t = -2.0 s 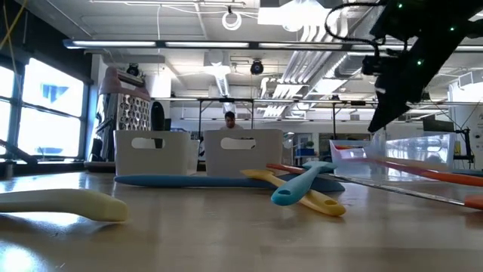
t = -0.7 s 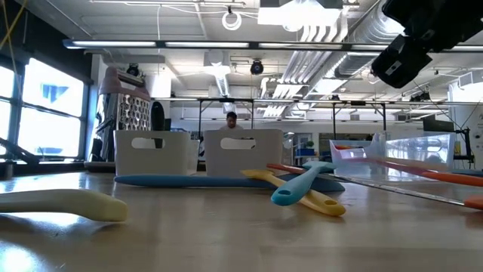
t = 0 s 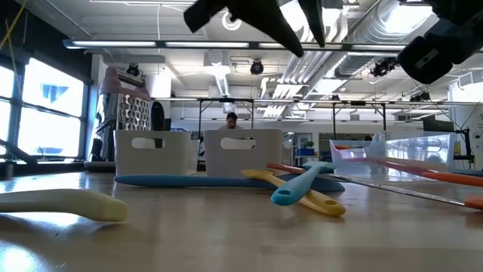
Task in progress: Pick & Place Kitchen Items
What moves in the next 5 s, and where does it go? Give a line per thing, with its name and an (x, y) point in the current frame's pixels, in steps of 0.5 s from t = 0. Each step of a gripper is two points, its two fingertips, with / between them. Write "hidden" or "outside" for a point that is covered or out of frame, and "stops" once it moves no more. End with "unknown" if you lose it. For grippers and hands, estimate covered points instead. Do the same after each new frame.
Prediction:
teal silicone spatula: (303, 181) (303, 181) (303, 181) (303, 181) (303, 181) (303, 181) (303, 181) (303, 181) (303, 181) (295, 182) (292, 183)
robot's left gripper: (301, 47)/(319, 39) (298, 114)/(316, 108) (298, 153)/(317, 149) (299, 152)/(317, 149) (302, 152)/(320, 148) (303, 154)/(321, 151) (308, 154)/(327, 151) (305, 155)/(324, 151) (295, 158)/(312, 155) (297, 179)/(316, 178) (302, 187)/(311, 187)
robot's right gripper: outside/(481, 31) outside outside/(481, 2) outside/(437, 28) (442, 9)/(412, 38) outside/(428, 31) outside outside outside outside outside

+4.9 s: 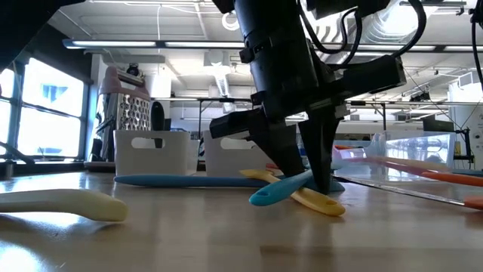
teal silicone spatula: (293, 183) (287, 181) (279, 94) (273, 23) hidden hidden hidden (47, 0) (55, 7) (89, 13) (150, 21)
robot's left gripper: (301, 187)/(316, 186) (305, 188)/(309, 187) (317, 130)/(319, 130) outside outside outside outside outside outside outside outside

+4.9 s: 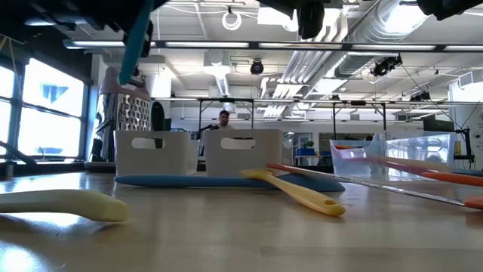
teal silicone spatula: (142, 21) (181, 18) (201, 16) (207, 15) (208, 18) (210, 31) (216, 52) (238, 57) (267, 56) (297, 55) (314, 56)
robot's left gripper: outside outside outside outside outside outside (247, 19)/(247, 12) (247, 22)/(246, 15) (233, 43)/(230, 37) (217, 39)/(210, 33) (217, 41)/(210, 36)
robot's right gripper: outside outside outside outside outside outside outside (224, 11)/(224, 11) (240, 31)/(240, 31) (280, 35)/(281, 35) (304, 35)/(305, 35)

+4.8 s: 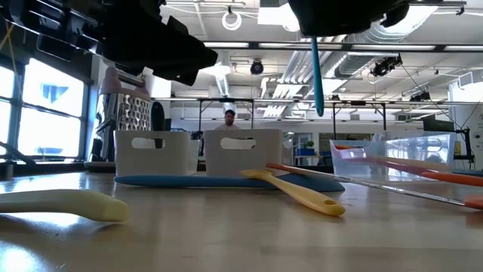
teal silicone spatula: (315, 54) (312, 58) (309, 62) (336, 57) (362, 62) (374, 66) (380, 71) (383, 67) (386, 59) (388, 50) (375, 36)
robot's left gripper: (216, 42)/(208, 37) (235, 28)/(230, 25) (254, 62)/(252, 60) (253, 85)/(252, 84) (254, 84)/(253, 83) (254, 83)/(255, 80) (254, 80)/(255, 75) (250, 77)/(250, 71) (245, 71)/(245, 64) (247, 74)/(248, 68) (250, 66)/(251, 61)
robot's right gripper: (306, 34)/(306, 34) (301, 41)/(302, 41) (298, 56)/(299, 55) (329, 50)/(330, 50) (355, 55)/(356, 55) (364, 58)/(365, 58) (372, 64)/(373, 64) (373, 64)/(374, 64) (381, 51)/(381, 51) (380, 44)/(380, 44) (375, 9)/(375, 9)

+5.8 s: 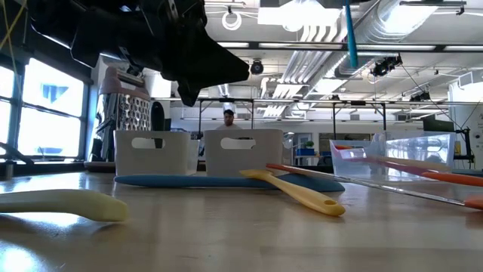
teal silicone spatula: (348, 11) (332, 71) (355, 63) (376, 92) (384, 113) (384, 115) (384, 113) (379, 113) (385, 126) (393, 145) (395, 152)
robot's left gripper: (250, 65)/(250, 59) (249, 65)/(249, 58) (249, 69)/(249, 63) (249, 69)/(249, 64) (247, 73)/(247, 68) (245, 75)/(245, 70) (244, 78)/(244, 73) stops
robot's right gripper: (338, 3)/(339, 3) (312, 77)/(312, 77) (336, 54)/(337, 54) (356, 94)/(356, 94) (359, 118)/(359, 118) (358, 127)/(358, 127) (366, 120)/(366, 120) (355, 119)/(355, 119) (361, 134)/(361, 134) (371, 149)/(371, 149) (370, 150)/(372, 149)

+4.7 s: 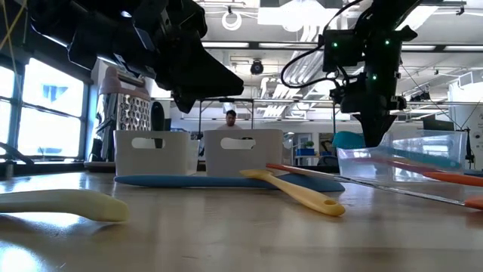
robot's left gripper: (244, 79)/(244, 74) (244, 79)/(244, 74) (244, 79)/(244, 74) (244, 79)/(244, 74) (242, 81)/(242, 75) (223, 72)/(221, 64) (183, 31)/(178, 18) (161, 14)/outside (167, 19)/(161, 5) (170, 21)/(164, 7) (165, 17)/(159, 1)
robot's right gripper: (370, 150)/(372, 149) (373, 150)/(375, 149) (382, 150)/(384, 148) (374, 123)/(376, 121) (371, 76)/(372, 77) (420, 29)/(420, 36) outside outside outside outside outside

